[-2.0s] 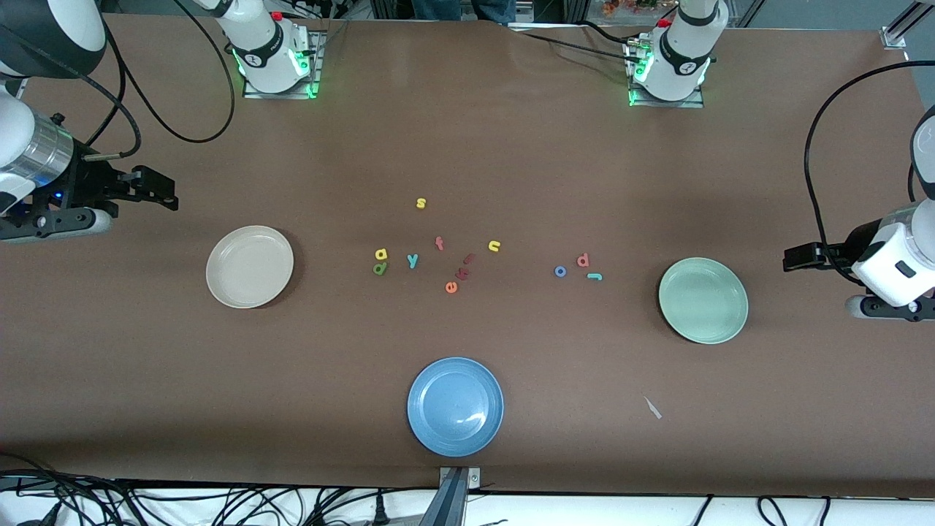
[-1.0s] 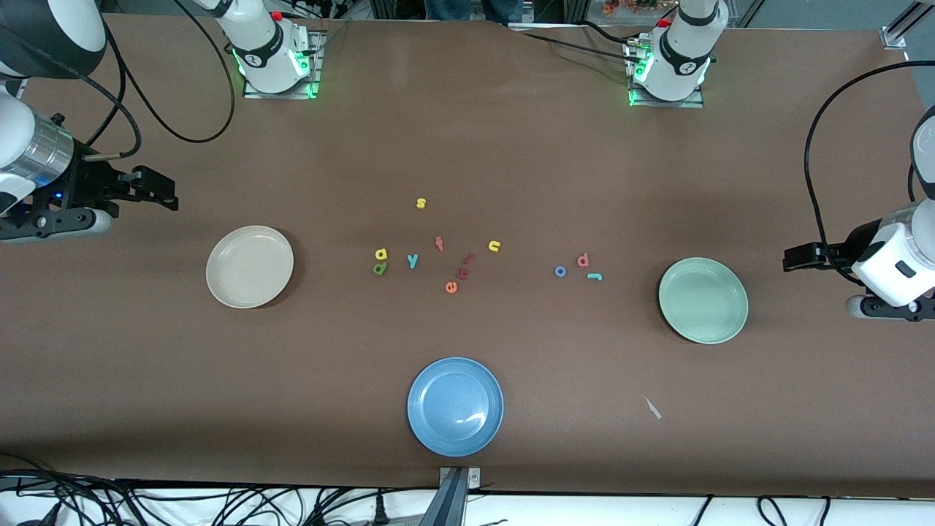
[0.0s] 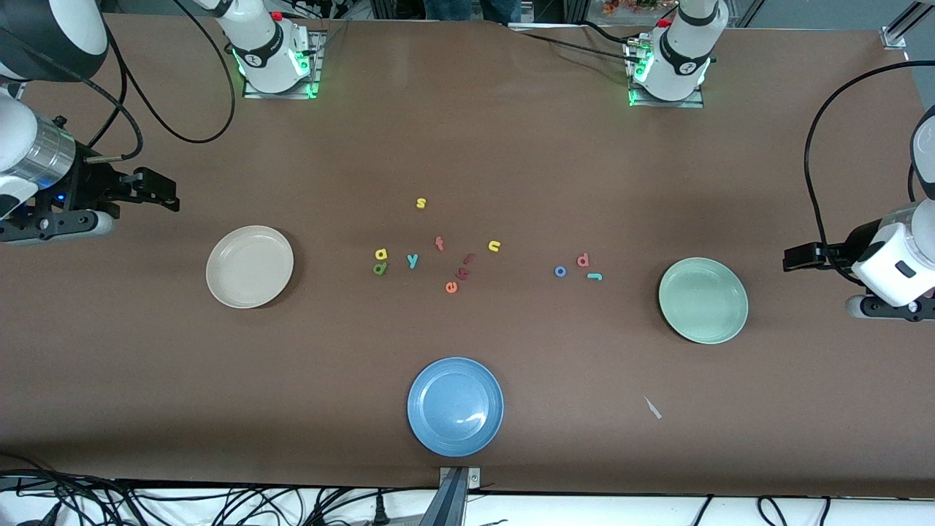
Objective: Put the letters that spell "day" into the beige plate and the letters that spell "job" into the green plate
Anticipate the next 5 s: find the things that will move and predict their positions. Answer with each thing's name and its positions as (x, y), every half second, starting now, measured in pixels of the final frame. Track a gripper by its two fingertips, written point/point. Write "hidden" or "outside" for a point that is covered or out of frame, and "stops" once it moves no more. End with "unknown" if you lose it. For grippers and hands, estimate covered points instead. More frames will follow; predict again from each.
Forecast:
robot's left gripper: (786, 265)/(841, 267) (786, 265)/(841, 267) (786, 265)/(841, 267) (786, 265)/(841, 267) (786, 265)/(841, 267) (786, 265)/(841, 267) (786, 265)/(841, 267) (786, 265)/(841, 267) (720, 284)/(771, 283) (625, 308)/(669, 302) (590, 297)/(628, 289)
robot's right gripper: (121, 213)/(176, 207) (122, 214)/(176, 207) (122, 214)/(176, 207) (122, 214)/(176, 207) (122, 214)/(176, 207) (122, 214)/(176, 207) (122, 214)/(176, 207) (123, 214)/(176, 207) (123, 214)/(177, 208) (133, 217)/(186, 210) (156, 220)/(208, 213)

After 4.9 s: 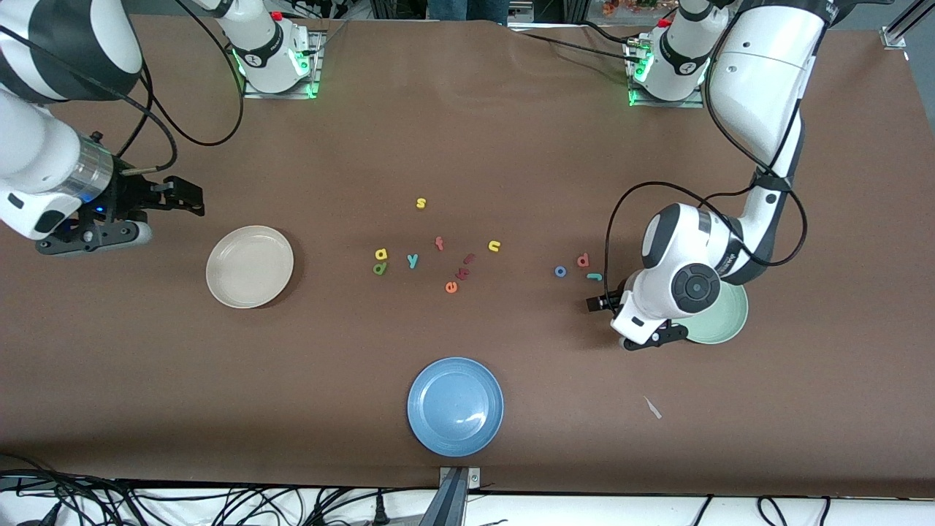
robot's left gripper: (594, 302)/(632, 293) (587, 288)/(623, 281) (579, 285)/(614, 282) (572, 276)/(607, 275) (567, 272)/(596, 273) (572, 274)/(600, 275) (582, 276)/(595, 276) (582, 278)/(596, 278) (639, 302)/(654, 300) (708, 289)/(723, 288) (697, 284)/(719, 283)
robot's right gripper: (148, 219)/(201, 211) (175, 227)/(226, 221) (216, 243)/(265, 239) (263, 263)/(310, 262) (301, 275)/(345, 279) (335, 271)/(374, 281) (350, 266)/(387, 276) (362, 263)/(397, 274) (365, 264)/(396, 274) (367, 263)/(396, 272) (374, 266)/(389, 271)

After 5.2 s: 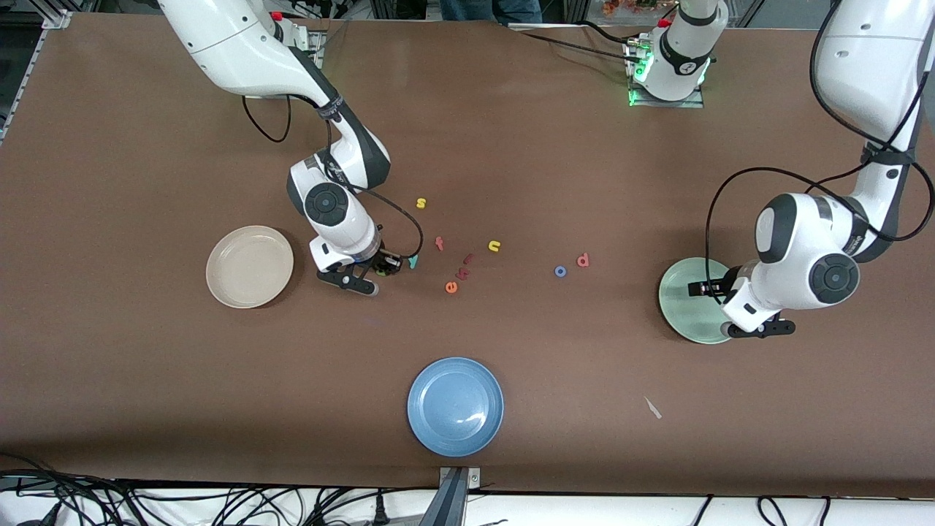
green letter d: hidden (351, 276) hidden hidden (257, 267) stops
yellow letter a: hidden (381, 254) (381, 254) (381, 254) (381, 254) (381, 254) (381, 254) (381, 254) (381, 254) (379, 254) (359, 256)
robot's left gripper: (691, 290)/(724, 287) (609, 272)/(649, 268) (578, 270)/(615, 267) (573, 268)/(610, 271) (559, 259)/(594, 265) (565, 260)/(594, 266) (576, 265)/(586, 267) (584, 276)/(594, 277) (647, 297)/(659, 296) (694, 281)/(705, 282) (680, 279)/(703, 280)
robot's right gripper: (377, 267)/(387, 271) (337, 273)/(348, 275) (262, 267)/(274, 267) (234, 259)/(250, 259) (255, 256)/(282, 258) (340, 247)/(366, 254) (364, 248)/(388, 256) (369, 252)/(392, 260) (371, 251)/(391, 258) (375, 253)/(387, 257) (351, 257)/(363, 259)

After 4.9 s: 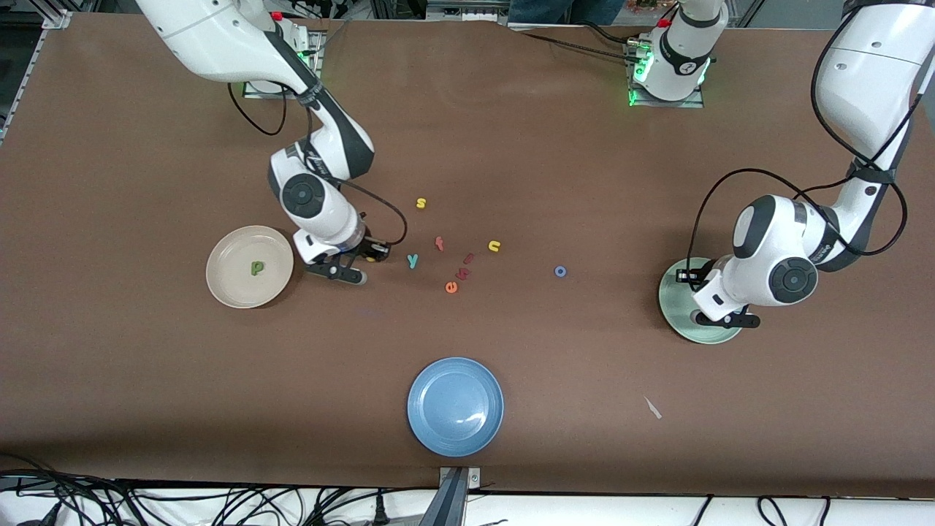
yellow letter a: (371, 256) (327, 257) (282, 259) (267, 259) hidden (267, 259) stops
robot's left gripper: (681, 276)/(697, 277) (647, 285)/(687, 283) (560, 271)/(598, 262) (537, 277)/(572, 267) (537, 274)/(568, 268) (538, 275)/(561, 271) (540, 275)/(558, 272) (544, 275)/(554, 273) (603, 291)/(613, 289) (679, 294)/(690, 293) (678, 295)/(689, 294)
robot's right gripper: (367, 255)/(379, 258) (292, 256)/(305, 257) (247, 253)/(260, 252) (243, 251)/(270, 251) (317, 249)/(344, 254) (374, 255)/(401, 261) (389, 260)/(415, 264) (398, 259)/(424, 263) (402, 262)/(425, 265) (405, 263)/(420, 265) (408, 265)/(415, 266)

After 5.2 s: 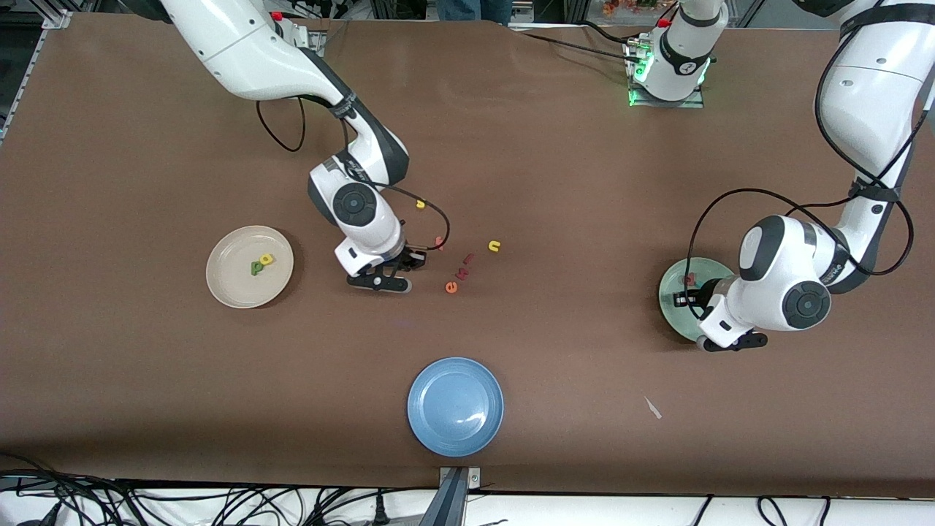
robot's left gripper: (676, 297)/(691, 295) (690, 311)/(730, 307) (754, 288)/(806, 288) (763, 266)/(818, 267) (760, 258)/(814, 260) (760, 259)/(815, 261) (768, 256)/(823, 261) (781, 254)/(837, 258) (793, 251)/(849, 253) (797, 242)/(856, 245) (798, 241)/(856, 243)
robot's right gripper: (400, 267)/(406, 267) (326, 271)/(333, 271) (237, 265)/(244, 263) (217, 264)/(230, 261) (204, 266)/(240, 258) (203, 262)/(242, 257) (175, 225)/(221, 220) (146, 211)/(198, 204) stops

